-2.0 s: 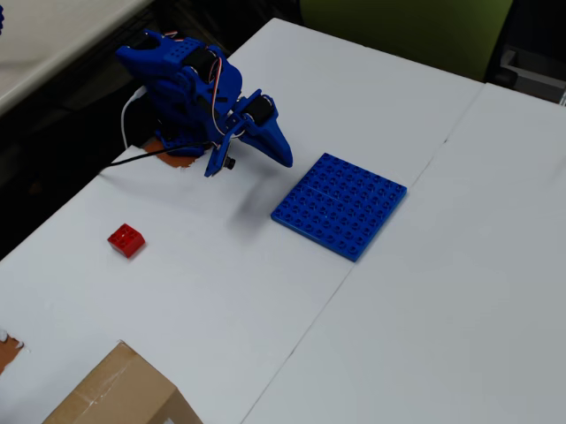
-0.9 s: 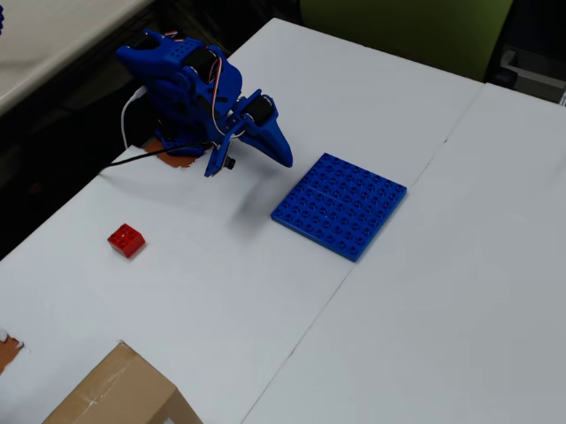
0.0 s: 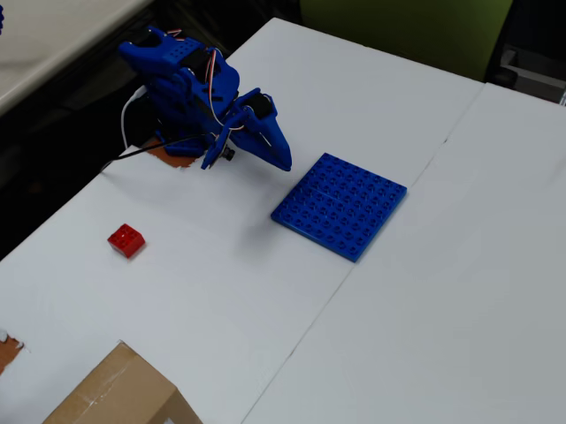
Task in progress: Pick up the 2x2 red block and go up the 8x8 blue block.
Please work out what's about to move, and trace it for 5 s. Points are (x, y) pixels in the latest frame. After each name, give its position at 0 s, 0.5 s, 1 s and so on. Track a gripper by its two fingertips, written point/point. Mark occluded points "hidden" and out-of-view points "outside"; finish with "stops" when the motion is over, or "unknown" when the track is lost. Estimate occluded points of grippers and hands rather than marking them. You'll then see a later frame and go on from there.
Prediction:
gripper: (289, 175)/(289, 175) (281, 150)/(281, 150) (255, 140)/(264, 135) (192, 166)/(207, 153) (141, 202)/(159, 184) (115, 225)/(140, 201) (109, 240)/(136, 214) (113, 249)/(140, 224) (113, 256)/(137, 234) (118, 254)/(141, 231) (119, 253)/(134, 238)

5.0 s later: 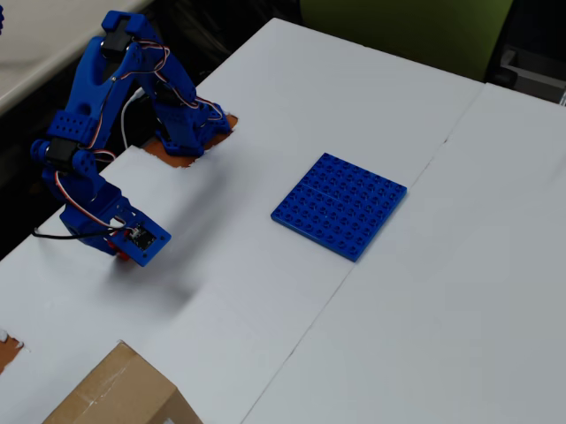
red 2x2 block: (126, 241) (134, 223) (184, 191) (249, 173) (295, 168) (319, 168) (328, 170) (331, 169) (333, 167) (334, 165) (337, 159)
gripper: (119, 253)/(134, 238) (131, 231)/(145, 215) (180, 202)/(190, 186) (252, 183)/(251, 169) (305, 174)/(294, 164) (330, 173)/(314, 164) (340, 172)/(324, 163) (342, 171)/(326, 162) (345, 171)/(328, 163) (345, 169)/(328, 161) (348, 164)/(331, 157)

